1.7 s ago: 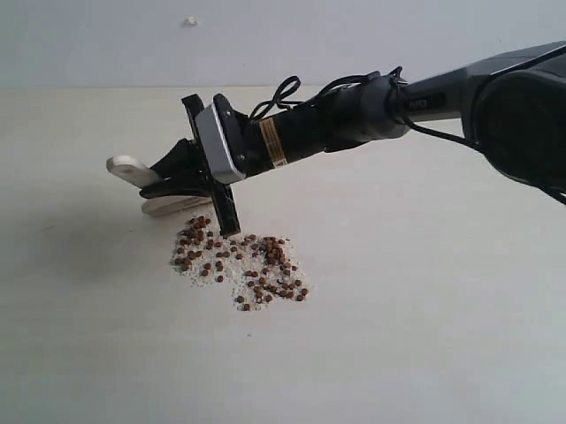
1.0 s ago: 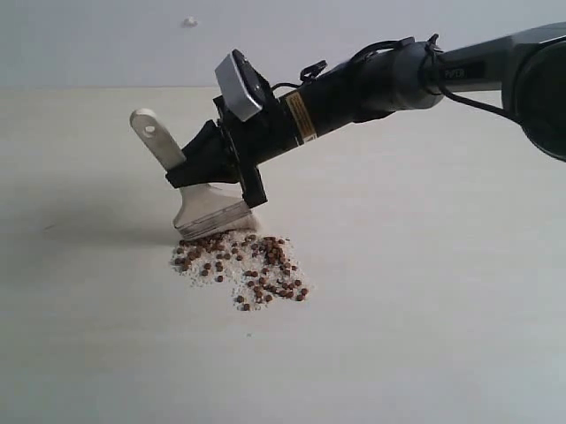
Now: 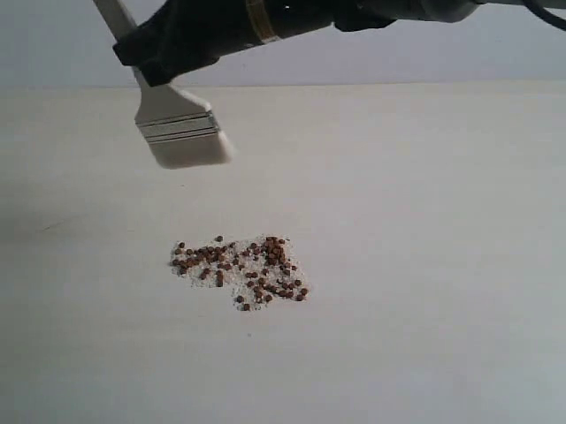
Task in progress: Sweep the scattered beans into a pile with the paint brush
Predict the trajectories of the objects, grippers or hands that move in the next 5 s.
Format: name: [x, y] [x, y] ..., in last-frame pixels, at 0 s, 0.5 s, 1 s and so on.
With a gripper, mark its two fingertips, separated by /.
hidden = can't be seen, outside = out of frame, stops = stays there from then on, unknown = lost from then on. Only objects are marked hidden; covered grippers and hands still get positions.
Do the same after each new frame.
paint brush with pale wooden handle: [168, 95] [133, 108] [111, 135] [112, 179] [146, 191] [178, 198] [170, 195] [165, 205] [189, 217] [167, 228] [205, 274]
robot's right gripper: [116, 51]/[122, 46] [135, 49]/[147, 48] [116, 123]/[128, 121] [94, 139]/[106, 137] [144, 167]/[155, 166] [170, 169]/[180, 167] [131, 171]/[142, 168] [110, 166]/[122, 159] [179, 201]/[188, 190] [124, 238]/[127, 217] [154, 292]/[155, 271]

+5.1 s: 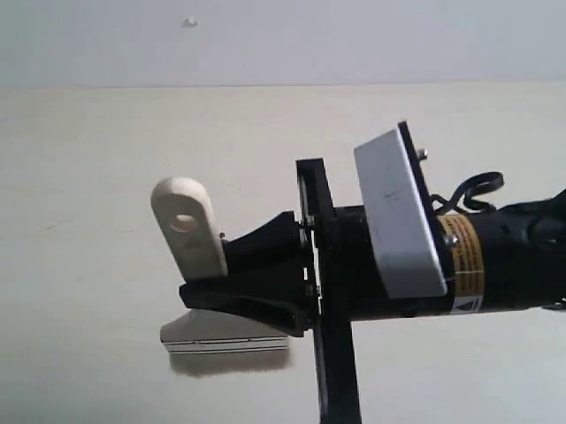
paint brush with pale wooden handle: [217, 285] [229, 248] [233, 222] [285, 187] [378, 162] [434, 205] [431, 203] [374, 210] [317, 213] [281, 211] [267, 191]
robot's right gripper: [175, 295]/[177, 276] [185, 264]/[189, 253] [204, 197]/[208, 188] [215, 158]/[221, 150] [347, 118]/[357, 114] [417, 173]/[428, 167] [408, 161]/[423, 159] [325, 203]/[336, 201] [306, 185]/[317, 184] [265, 178]/[275, 177] [254, 160]/[264, 159]

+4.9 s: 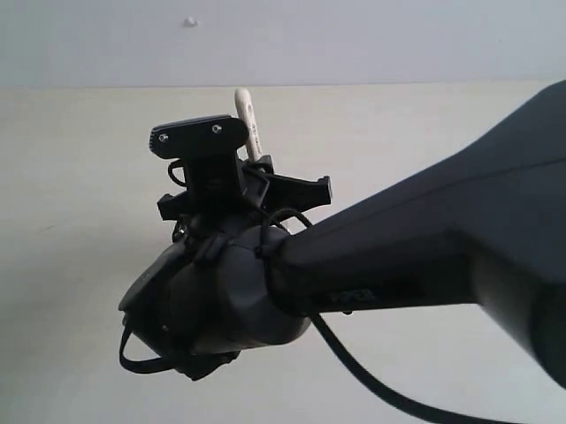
paint brush with pale wooden handle: [267, 198] [265, 165] [272, 142] [301, 166] [283, 188] [267, 193] [284, 154] [380, 102] [456, 136] [452, 179] [412, 217]
robot's right gripper: [255, 164]/[265, 163] [246, 133]/[257, 130] [255, 100]/[263, 92] [287, 137]/[296, 132] [260, 165]/[269, 161] [249, 166]/[258, 163] [262, 132]/[271, 129] [321, 72]/[330, 63] [421, 98]/[432, 95] [413, 129]/[421, 130] [376, 169]/[382, 172]

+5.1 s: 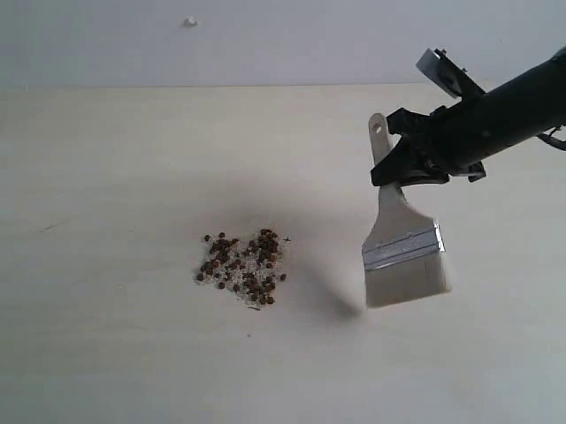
paint brush with pale wooden handle: [403, 224] [381, 246] [378, 252] [378, 252] [379, 253] [380, 259] [381, 266] stops
robot's right gripper: [373, 179]/[379, 182] [356, 204]/[361, 208] [350, 210]/[355, 213] [349, 210]/[354, 213] [351, 211]/[356, 215] [356, 211]/[367, 217] [361, 205]/[382, 213] [419, 109]/[419, 109] outside outside outside

